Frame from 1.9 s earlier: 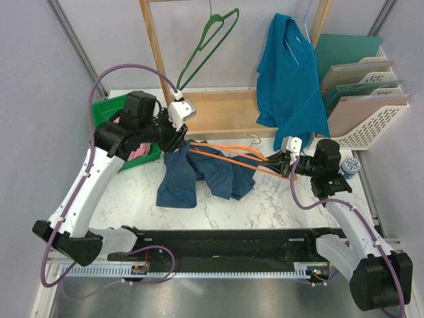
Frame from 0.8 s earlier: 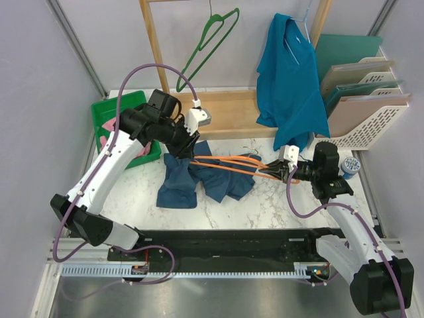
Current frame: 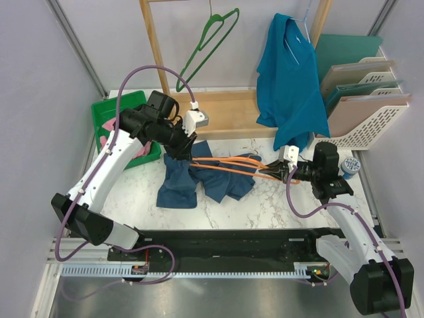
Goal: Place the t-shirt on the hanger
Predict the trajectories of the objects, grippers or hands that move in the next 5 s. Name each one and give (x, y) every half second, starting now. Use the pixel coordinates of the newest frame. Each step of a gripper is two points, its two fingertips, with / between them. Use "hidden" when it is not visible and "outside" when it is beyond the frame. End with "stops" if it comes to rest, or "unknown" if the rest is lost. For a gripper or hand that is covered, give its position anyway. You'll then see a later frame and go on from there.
dark blue t-shirt: (204, 176) (204, 176) (204, 176) (205, 174) (207, 171) (207, 170) (206, 171) (208, 170) (197, 172) (190, 174) (189, 175)
orange hanger: (243, 166) (243, 167) (243, 164) (241, 158) (240, 152) (239, 147) (240, 149) (241, 154) (234, 165) (227, 167) (223, 158)
robot's left gripper: (190, 156)/(192, 159) (193, 159)/(193, 159) (200, 153)/(200, 153) (216, 154)/(216, 154) (159, 150)/(176, 166) (174, 195)/(177, 213) (189, 190)/(188, 206) (181, 185)/(181, 185) (135, 158)/(135, 158) (122, 147)/(123, 147) (135, 146)/(148, 156)
robot's right gripper: (259, 169)/(259, 169) (259, 169)/(259, 169) (257, 168)/(257, 168) (252, 165)/(252, 165) (253, 160)/(253, 160) (254, 152)/(254, 152) (255, 154)/(255, 154) (255, 158)/(255, 158) (250, 167)/(250, 167) (241, 167)/(241, 167) (238, 160)/(238, 160)

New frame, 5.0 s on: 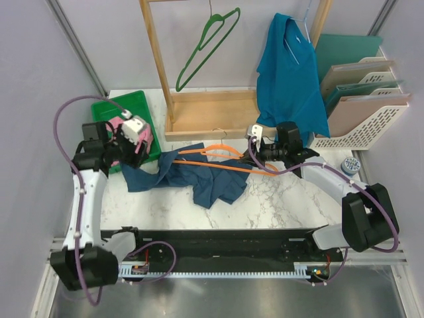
robot's left gripper: (135, 146)/(149, 156) (157, 168)/(167, 182) (149, 151)/(149, 151) (148, 154)/(148, 154) (148, 150)/(153, 155) (160, 160)/(165, 164) (163, 155)/(168, 158) (166, 156)/(166, 156) (161, 156)/(165, 159) (159, 155)/(167, 161) (165, 157)/(165, 157)

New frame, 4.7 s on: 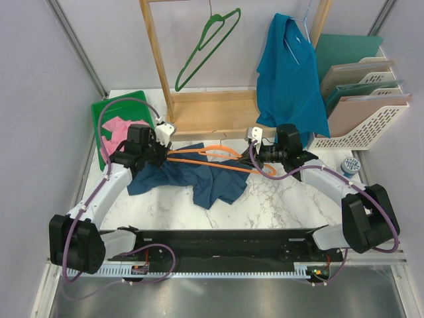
orange hanger: (220, 158) (221, 158) (222, 158) (226, 157) (222, 157) (214, 159) (211, 165) (213, 171) (213, 176) (213, 180) (212, 182)
robot's left gripper: (162, 154)/(166, 157) (164, 158)/(164, 158) (163, 159)/(163, 159) (166, 157)/(166, 157) (168, 152)/(168, 152) (174, 155)/(174, 155) (178, 165)/(178, 165) (170, 162)/(177, 173) (159, 163)/(165, 171) (165, 183)/(173, 189) (167, 177)/(175, 182)
robot's right gripper: (236, 160)/(236, 160) (236, 160)/(236, 160) (238, 160)/(238, 160) (243, 160)/(243, 160) (237, 159)/(237, 159) (229, 162)/(229, 162) (224, 167)/(224, 167) (228, 171)/(228, 171) (229, 175)/(229, 175) (231, 179)/(231, 179) (232, 179)/(232, 179)

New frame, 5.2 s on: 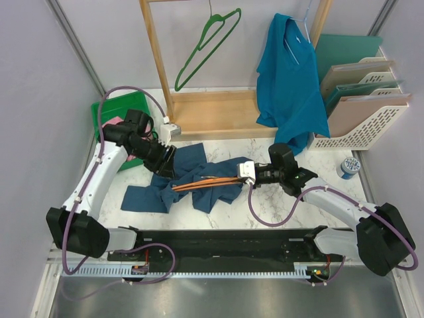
orange hanger: (212, 182) (212, 183) (212, 182) (211, 172) (210, 169) (208, 165) (204, 165) (203, 164) (204, 162) (204, 164) (205, 168)
robot's left gripper: (168, 172)/(175, 177) (166, 182)/(173, 186) (170, 190)/(170, 190) (184, 168)/(184, 168) (190, 168)/(190, 168) (191, 157)/(191, 157) (177, 143)/(189, 151) (145, 179)/(157, 190) (147, 180)/(155, 189) (143, 157)/(143, 157) (133, 136)/(138, 140)
robot's right gripper: (232, 179)/(232, 179) (232, 180)/(232, 180) (232, 180)/(232, 180) (229, 173)/(229, 173) (227, 169)/(227, 169) (223, 167)/(223, 167) (219, 167)/(219, 167) (219, 166)/(219, 166) (220, 166)/(220, 166) (221, 166)/(221, 166) (222, 170)/(222, 170)

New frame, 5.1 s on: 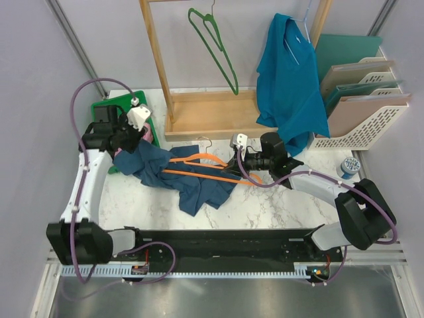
dark blue t-shirt: (180, 173) (185, 173) (185, 173) (183, 174) (179, 178) (177, 180) stops
orange hanger: (206, 168) (206, 162) (207, 162) (204, 163) (198, 167) (197, 171) (198, 174) (199, 175) (196, 173) (200, 168) (199, 167)
robot's left gripper: (129, 135)/(139, 143) (160, 172)/(165, 180) (155, 163)/(161, 169) (173, 175)/(173, 175) (190, 187)/(190, 187) (176, 160)/(183, 172) (153, 153)/(161, 165) (167, 165)/(167, 165) (172, 161)/(172, 161) (176, 155)/(176, 155) (178, 150)/(180, 157)
robot's right gripper: (222, 169)/(222, 169) (221, 165)/(221, 165) (222, 165)/(222, 165) (220, 164)/(220, 164) (209, 171)/(209, 171) (211, 174)/(211, 174) (214, 175)/(214, 175) (214, 176)/(214, 176) (209, 176)/(209, 176) (216, 166)/(216, 166) (211, 170)/(211, 170)

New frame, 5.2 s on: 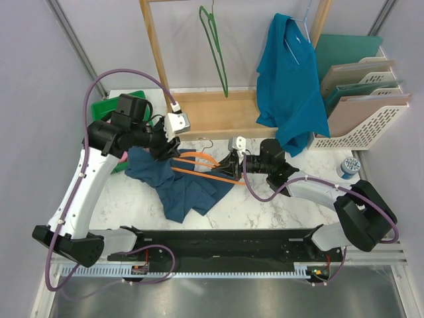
dark blue t-shirt: (179, 182) (179, 182) (178, 178) (178, 176) (176, 176) (176, 176) (176, 176) (175, 176) (189, 169) (195, 170) (200, 171)
orange hanger: (199, 166) (199, 167) (199, 152) (198, 140) (197, 140) (197, 140) (197, 141) (196, 142) (212, 136) (222, 134) (229, 133)
robot's left gripper: (178, 145)/(181, 155) (196, 149)/(197, 163) (201, 149)/(201, 149) (201, 130)/(201, 130) (201, 131)/(201, 131) (200, 130)/(200, 130) (199, 132)/(199, 132) (198, 131)/(198, 131) (208, 125)/(208, 125) (205, 138)/(205, 138) (204, 125)/(204, 125)
robot's right gripper: (212, 169)/(212, 169) (212, 169)/(212, 169) (222, 167)/(227, 149) (217, 183)/(222, 168) (182, 184)/(189, 169) (178, 177)/(186, 165) (179, 177)/(182, 172) (176, 170)/(176, 170) (226, 152)/(226, 152) (250, 155)/(250, 155) (247, 141)/(247, 141)

